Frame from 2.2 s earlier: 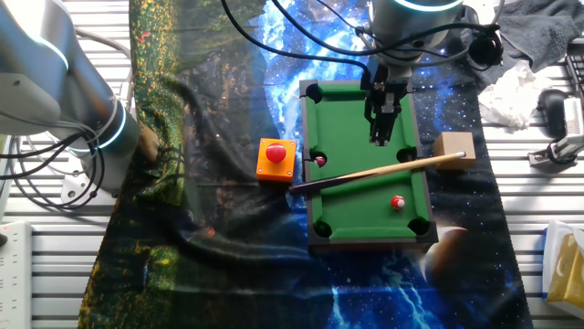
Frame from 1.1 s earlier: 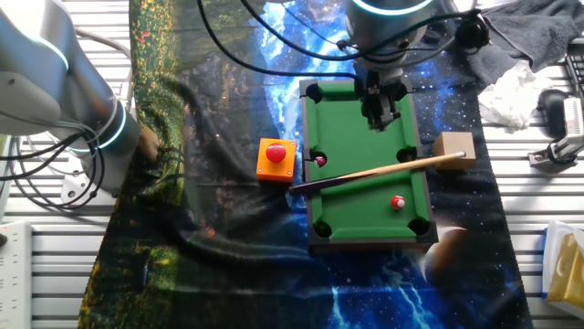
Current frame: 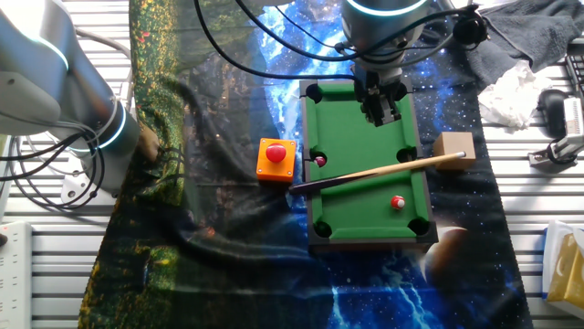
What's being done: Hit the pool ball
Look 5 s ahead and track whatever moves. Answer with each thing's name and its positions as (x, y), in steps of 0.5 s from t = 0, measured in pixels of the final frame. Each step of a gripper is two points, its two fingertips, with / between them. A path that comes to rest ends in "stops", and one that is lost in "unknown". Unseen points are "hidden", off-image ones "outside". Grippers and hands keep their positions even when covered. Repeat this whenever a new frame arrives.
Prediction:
gripper: (370, 116)/(372, 120) (370, 116)/(372, 120) (370, 116)/(372, 120) (370, 116)/(371, 118) (366, 107)/(376, 127) (359, 102)/(381, 139) (357, 126)/(378, 159) (364, 147)/(387, 181) (370, 158)/(392, 192) (369, 160)/(390, 194) (367, 160)/(387, 194)

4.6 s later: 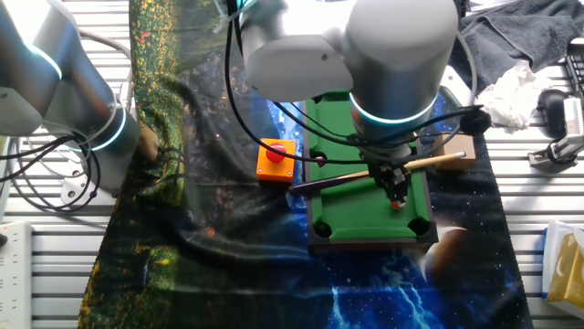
wooden pool cue with black handle: (378, 173) (378, 173) (378, 173) (378, 173) (378, 174) (378, 175) (379, 177) (380, 181) (379, 188) (377, 193) (376, 195)
gripper: (369, 160)/(390, 194) (367, 160)/(386, 194) (368, 160)/(384, 194) (367, 159)/(383, 193) (369, 164)/(381, 191) (373, 173)/(377, 184) (375, 175)/(378, 181) (376, 184)/(379, 190) (371, 198)/(377, 203) (370, 206)/(378, 208) (372, 210)/(380, 210)

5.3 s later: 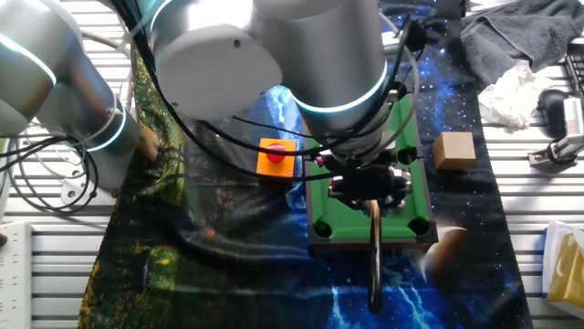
wooden pool cue with black handle: (375, 196) (381, 196) (383, 196) (383, 196) (385, 194) (386, 193) (386, 193) (386, 199) (384, 226) (388, 243) (392, 266)
gripper: (373, 210)/(381, 210) (377, 210)/(385, 211) (377, 210)/(385, 211) (375, 210)/(383, 211) (375, 209)/(383, 212) (376, 209)/(384, 213) (376, 209)/(383, 213) (374, 212)/(382, 215) (375, 240)/(384, 242) (371, 286)/(380, 288) (378, 307)/(386, 309)

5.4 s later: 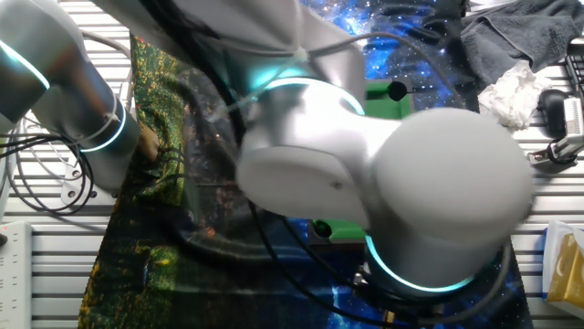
wooden pool cue with black handle: (396, 283) (395, 280) (391, 276) (390, 271) (389, 267) (390, 249) (392, 245) (389, 257) (385, 262) (382, 266) (378, 268)
gripper: (387, 307)/(395, 310) (383, 303)/(392, 306) (382, 299)/(390, 302) (377, 298)/(385, 300) (375, 291)/(382, 293) (380, 262)/(387, 265) (382, 271)/(389, 274) (379, 282)/(387, 285) (371, 282)/(379, 285) (369, 289)/(376, 292) (367, 292)/(374, 295)

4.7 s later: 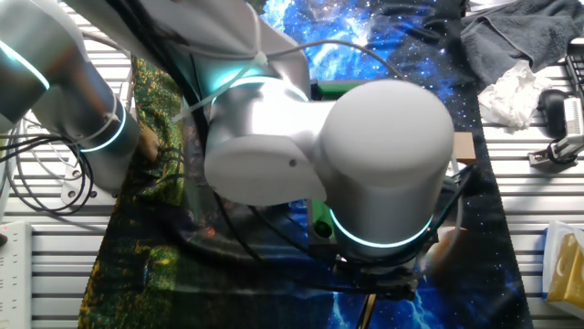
wooden pool cue with black handle: (381, 268) (378, 265) (382, 249) (386, 235) (386, 243) (385, 250) (384, 251) (381, 242) (380, 226) (385, 229) (391, 236)
gripper: (369, 290)/(376, 292) (366, 292)/(374, 295) (369, 271)/(377, 274) (378, 261)/(385, 264) (380, 284)/(388, 287) (377, 285)/(385, 288) (373, 274)/(381, 277) (368, 270)/(375, 273) (369, 248)/(376, 252) (371, 236)/(378, 240) (376, 248)/(383, 252)

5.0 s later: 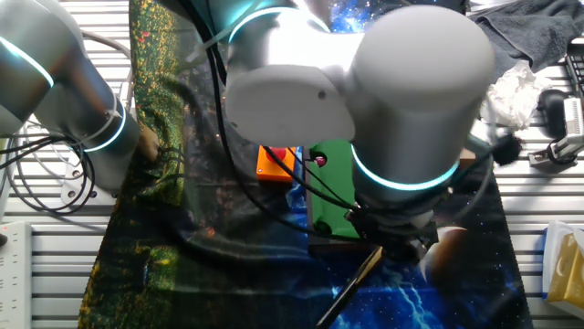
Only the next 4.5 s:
wooden pool cue with black handle: (391, 236) (397, 240) (399, 229) (401, 205) (404, 192) (406, 190) (404, 190) (403, 189) (399, 177) (393, 153)
gripper: (376, 248)/(383, 252) (380, 247)/(385, 253) (385, 234)/(388, 242) (389, 203)/(390, 211) (394, 188)/(395, 196) (395, 188)/(396, 196) (396, 189)/(398, 196) (394, 188)/(398, 196) (393, 184)/(396, 191) (386, 153)/(388, 160)

